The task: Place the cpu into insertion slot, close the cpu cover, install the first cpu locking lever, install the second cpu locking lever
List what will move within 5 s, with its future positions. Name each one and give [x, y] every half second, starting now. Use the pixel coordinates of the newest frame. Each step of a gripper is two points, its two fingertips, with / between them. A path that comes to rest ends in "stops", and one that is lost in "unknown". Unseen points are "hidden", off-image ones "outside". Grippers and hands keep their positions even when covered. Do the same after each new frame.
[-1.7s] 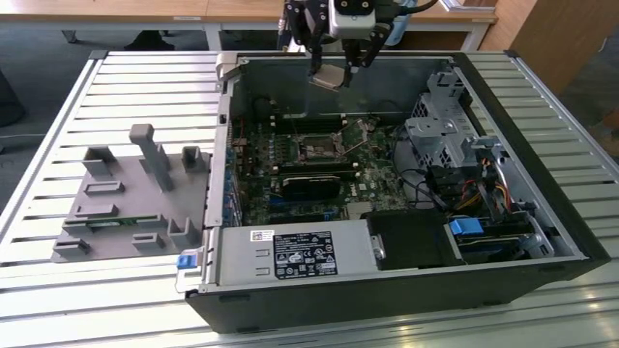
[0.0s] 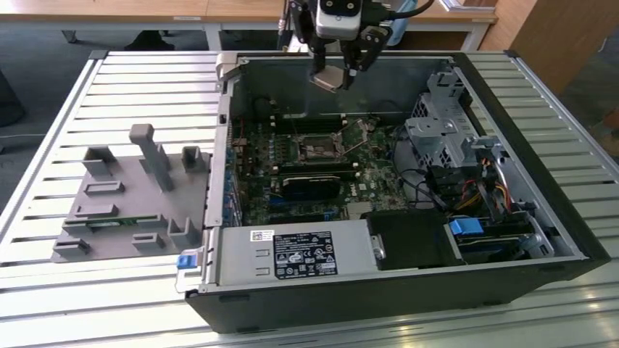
square silver CPU: [329, 79] [329, 80] [328, 82] [328, 83] [328, 85] [327, 88] [326, 92] [326, 95] [325, 99] [325, 102] [324, 105]
gripper: [344, 95]/[320, 83] [344, 97]/[322, 83] [344, 98]/[323, 83] [343, 101]/[324, 85] [340, 104]/[323, 87] [338, 107]/[322, 89] [338, 110]/[322, 93] [337, 114]/[323, 96] [336, 118]/[324, 100] [334, 122]/[325, 103] [333, 125]/[326, 106]

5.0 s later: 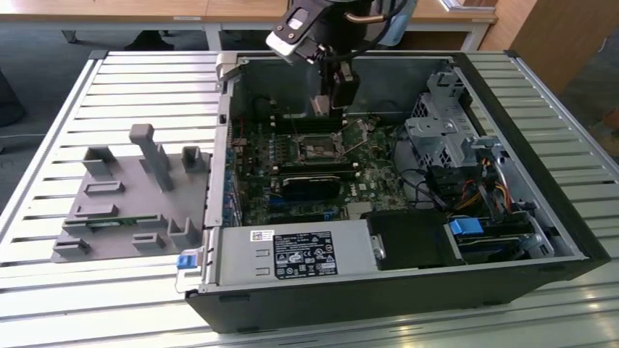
square silver CPU: [324, 105] [324, 108] [323, 111] [323, 113] [323, 116] [322, 119] [322, 122] [322, 124] [322, 127] [322, 130] [321, 133]
gripper: [333, 125]/[326, 106] [332, 127]/[326, 108] [331, 129]/[325, 110] [330, 132]/[324, 113] [329, 135]/[324, 116] [328, 138]/[324, 120] [328, 141]/[323, 123] [327, 143]/[323, 125] [327, 146]/[323, 128] [327, 149]/[322, 131] [326, 151]/[322, 133]

